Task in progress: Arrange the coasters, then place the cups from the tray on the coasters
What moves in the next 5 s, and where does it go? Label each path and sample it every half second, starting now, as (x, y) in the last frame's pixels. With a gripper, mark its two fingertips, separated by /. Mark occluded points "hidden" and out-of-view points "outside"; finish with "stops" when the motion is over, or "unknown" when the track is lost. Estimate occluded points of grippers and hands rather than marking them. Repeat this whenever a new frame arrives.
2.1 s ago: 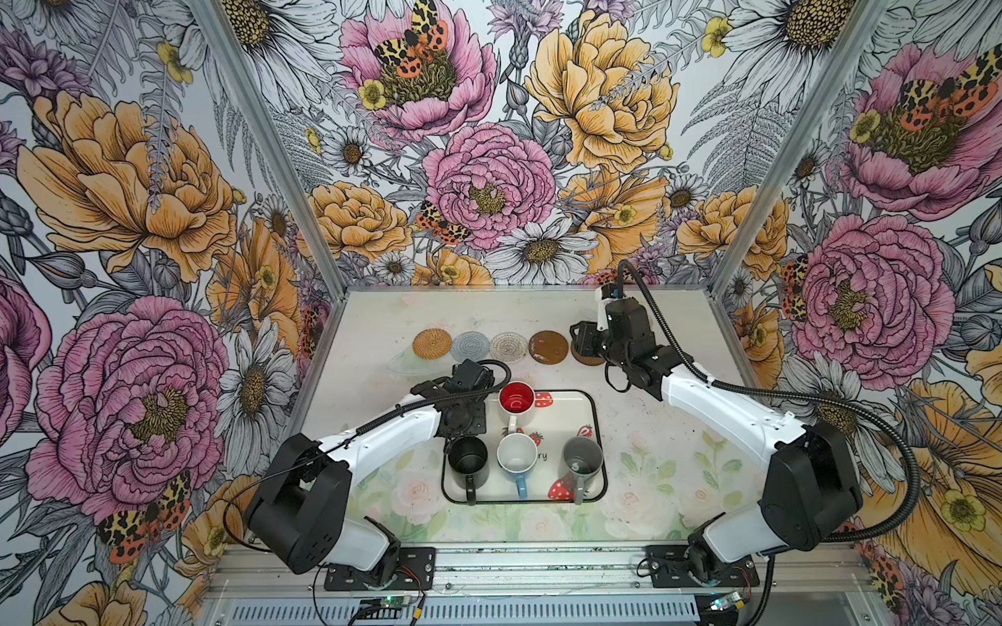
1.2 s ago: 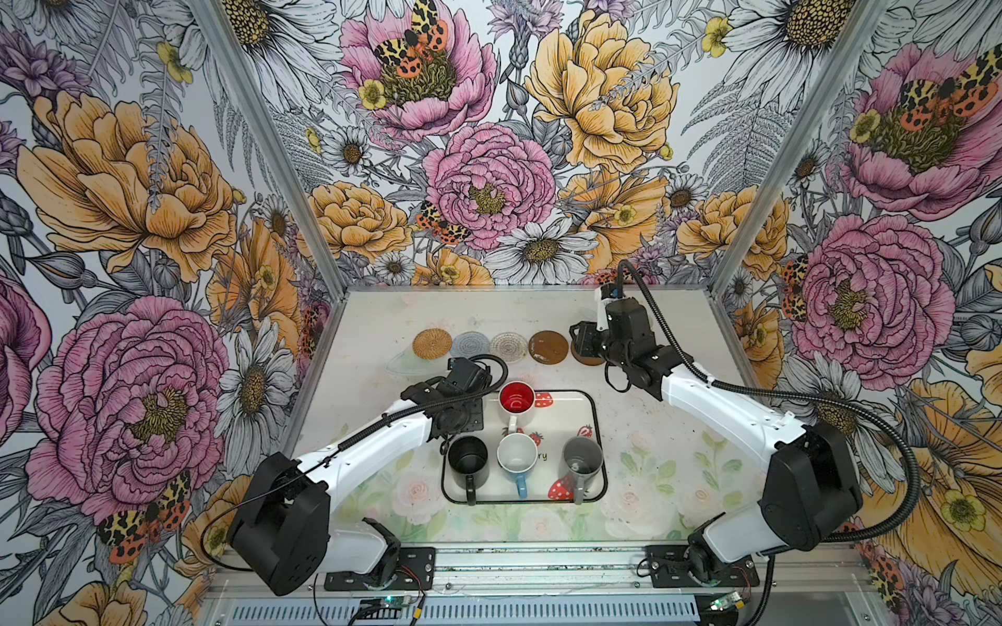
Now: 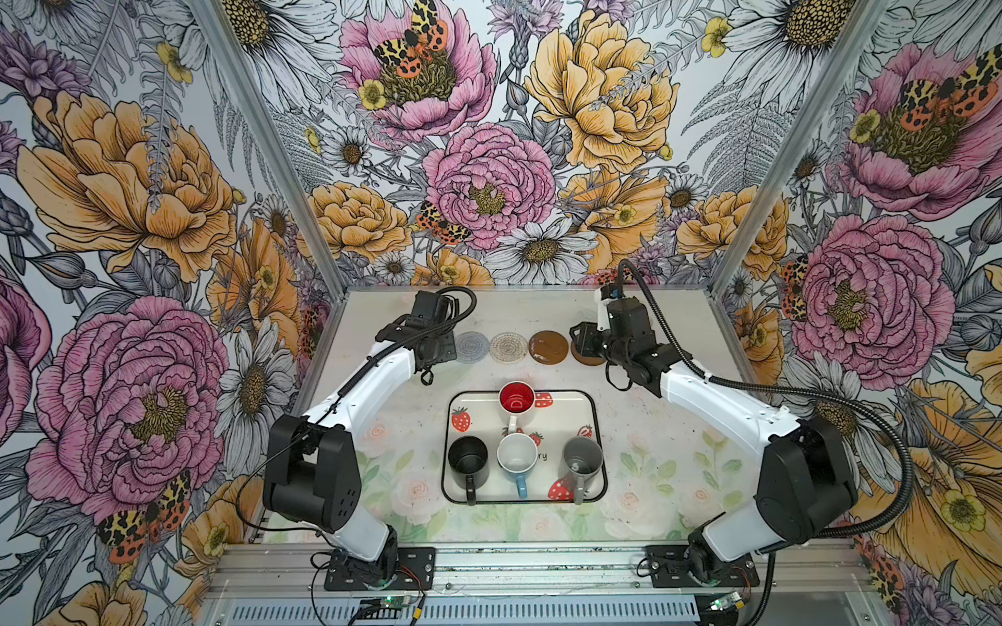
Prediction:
left gripper: (434, 354)/(443, 354) (426, 351)/(435, 351) (425, 349)/(435, 349) (425, 348)/(434, 348) (424, 347)/(433, 347) (423, 344)/(432, 344) (422, 344)/(432, 344) (419, 344)/(434, 344) (418, 343)/(435, 343) (415, 338)/(434, 337) (423, 334)/(444, 333)

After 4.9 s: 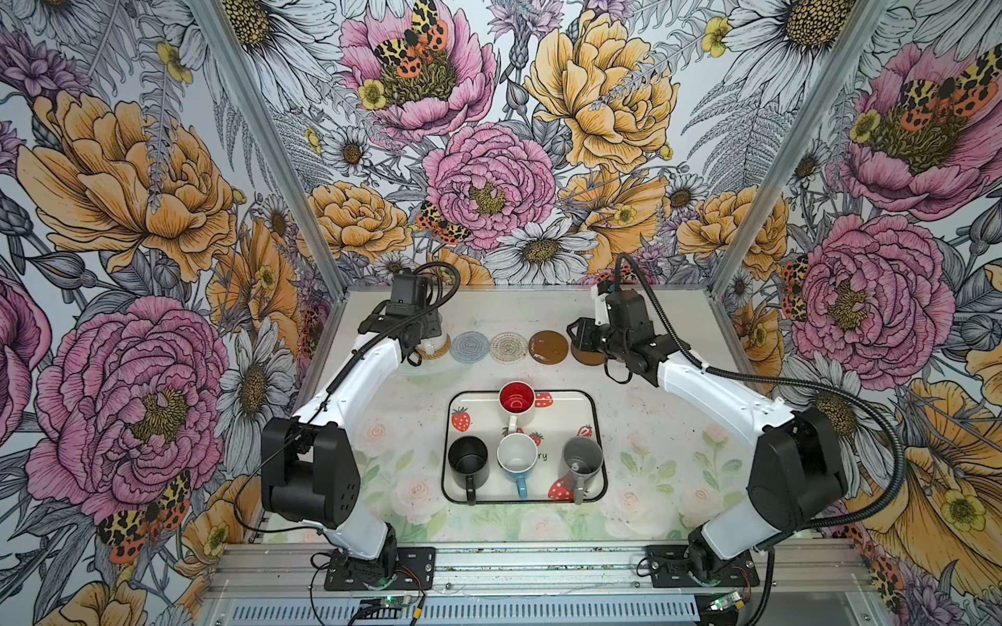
left gripper: (418, 333)/(438, 332) (437, 337)/(459, 340) (427, 346)/(451, 349) stops
right gripper: (568, 336)/(587, 330) (574, 384)/(594, 376) (586, 452)/(607, 443) (579, 480)/(603, 474) (571, 491)/(596, 487) (566, 502)/(592, 498) (561, 509)/(588, 506) (561, 505)/(587, 502) (562, 492)/(588, 490) stops

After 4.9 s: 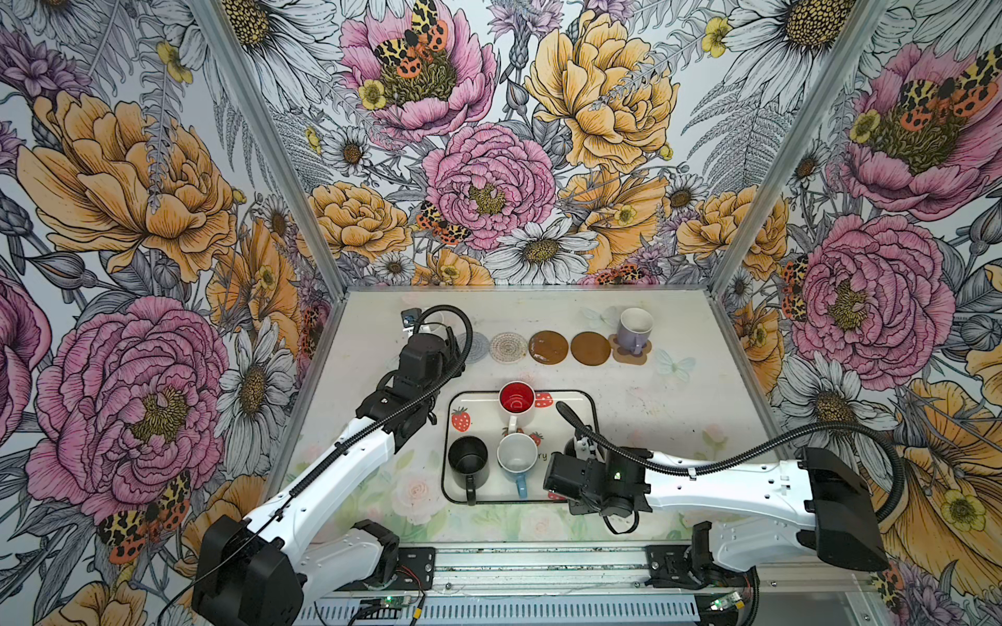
gray mug: (581, 462) (581, 462) (581, 462) (581, 462) (580, 460) (578, 459) hidden hidden (575, 443) (580, 411) (590, 362)
right gripper: (564, 485)/(590, 485) (564, 484)/(589, 485) (565, 484)/(589, 485) (567, 483)/(589, 484) (569, 482)/(586, 484) (570, 482)/(580, 483) (571, 479)/(580, 479) (571, 475)/(581, 475) (575, 466)/(585, 465) (585, 427)/(594, 426) (595, 378)/(604, 377)

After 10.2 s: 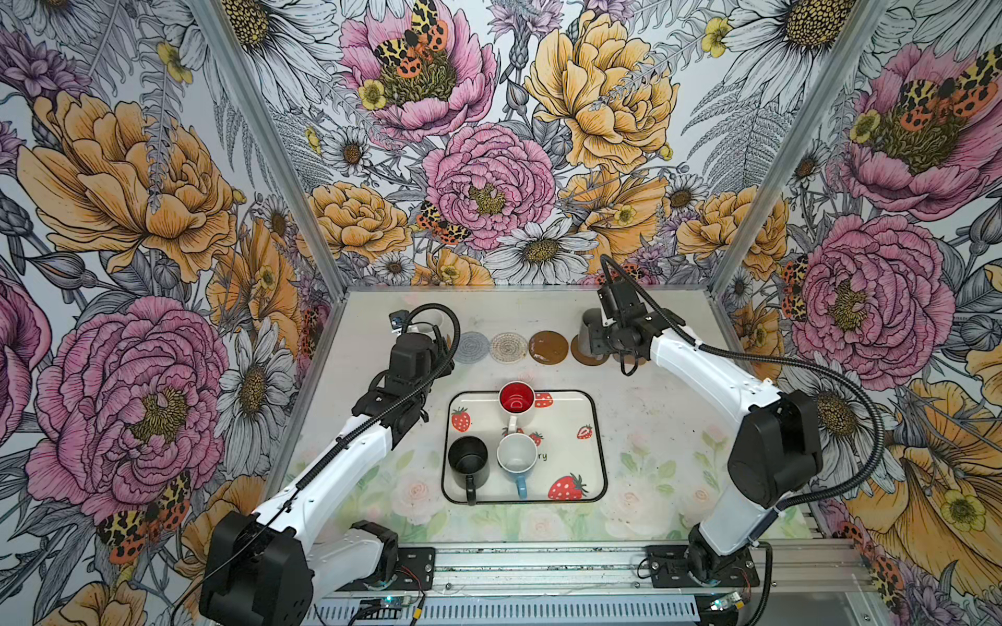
left gripper: (424, 346)/(448, 349) (435, 369)/(459, 374) (445, 393)/(470, 399) (454, 434)/(479, 440) (457, 480)/(482, 483) (460, 499)/(485, 501) (460, 499)/(485, 501) (460, 498)/(485, 500) stops
right gripper: (596, 344)/(617, 340) (587, 346)/(607, 340) (577, 347)/(597, 341) (573, 346)/(593, 340) stops

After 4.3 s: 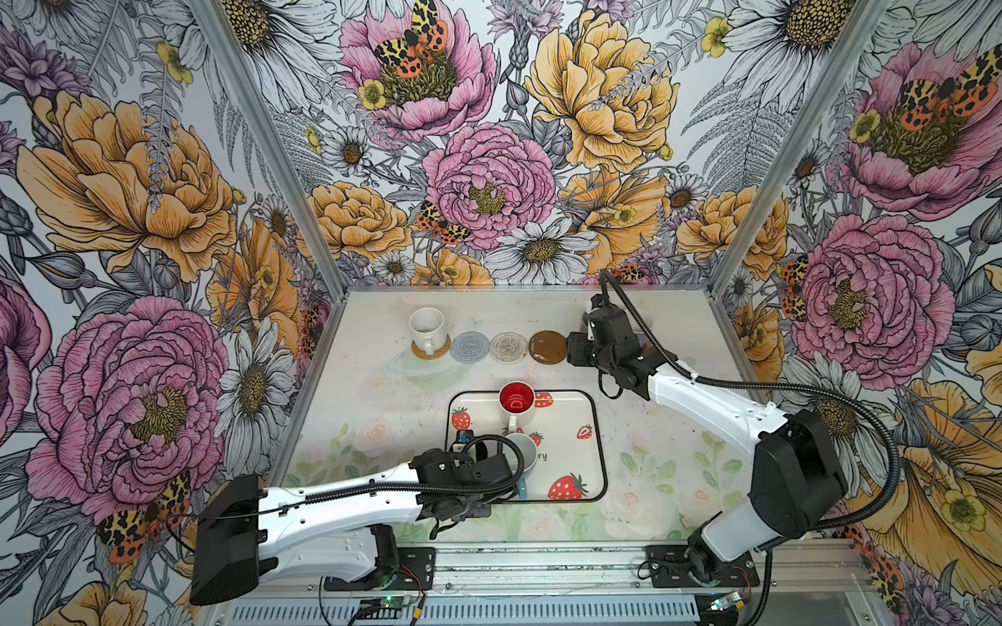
left gripper: (460, 493)/(484, 495) (461, 491)/(483, 493) (461, 490)/(482, 491) (463, 487)/(479, 489) (466, 483)/(476, 484) (467, 481)/(476, 481) (467, 477)/(476, 477) (468, 467)/(477, 467) (467, 443)/(476, 443) (468, 409)/(478, 409) (467, 370)/(477, 370)

